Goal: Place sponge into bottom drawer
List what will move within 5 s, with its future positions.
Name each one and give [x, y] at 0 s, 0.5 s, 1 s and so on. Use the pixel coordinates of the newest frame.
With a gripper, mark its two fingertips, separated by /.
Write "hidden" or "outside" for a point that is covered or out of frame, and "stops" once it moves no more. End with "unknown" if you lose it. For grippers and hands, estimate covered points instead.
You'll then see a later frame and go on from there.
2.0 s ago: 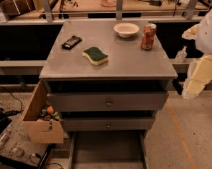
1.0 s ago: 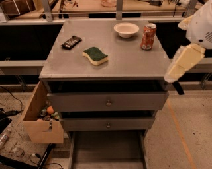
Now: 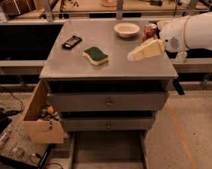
green and yellow sponge: [95, 56] [95, 56] [95, 56] [95, 56] [95, 56] [95, 56] [95, 56] [96, 54] [96, 52] [96, 51] [92, 52]
robot gripper with cream fingers: [130, 57]/[158, 24] [126, 54]/[157, 21] [109, 57]/[142, 24] [95, 57]/[128, 28] [84, 55]/[117, 30] [80, 58]/[111, 35] [77, 61]/[105, 39] [79, 66]/[106, 45] [79, 68]/[106, 48] [79, 67]/[104, 51] [81, 63]/[98, 53]

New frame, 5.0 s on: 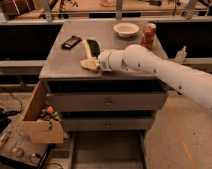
green and yellow sponge: [92, 52] [92, 51] [91, 48] [111, 53] [131, 57] [146, 70] [154, 100] [152, 109] [147, 116] [141, 129] [136, 144]
robot gripper with cream fingers: [81, 63]/[98, 53] [83, 61]/[97, 53] [86, 58]/[96, 53] [107, 64]/[117, 56] [128, 69]/[139, 60] [144, 82]/[155, 72] [150, 110]/[161, 102] [148, 120]/[159, 112] [144, 126]/[153, 119] [139, 138]/[148, 131] [136, 153]/[144, 146]

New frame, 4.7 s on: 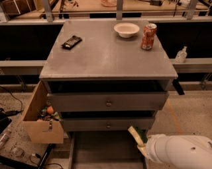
green and yellow sponge: [138, 137] [134, 147] [129, 148] [123, 143] [111, 138] [107, 141] [107, 143] [106, 144] [109, 144] [112, 144] [111, 146]
robot gripper with cream fingers: [138, 146]/[146, 139] [134, 157]/[142, 149] [129, 157]/[137, 150] [124, 152]/[131, 146] [112, 146]/[118, 141] [109, 150]/[114, 145] [108, 151]/[114, 146] [107, 152]/[113, 147] [109, 152]/[115, 147] [112, 152]/[117, 147] [111, 154]/[116, 149]

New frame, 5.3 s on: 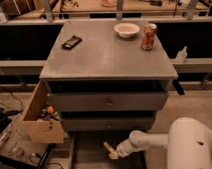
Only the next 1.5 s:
robot gripper with cream fingers: [110, 155]/[115, 151] [109, 157]/[114, 152] [108, 159]/[114, 153] [108, 160]/[114, 154]

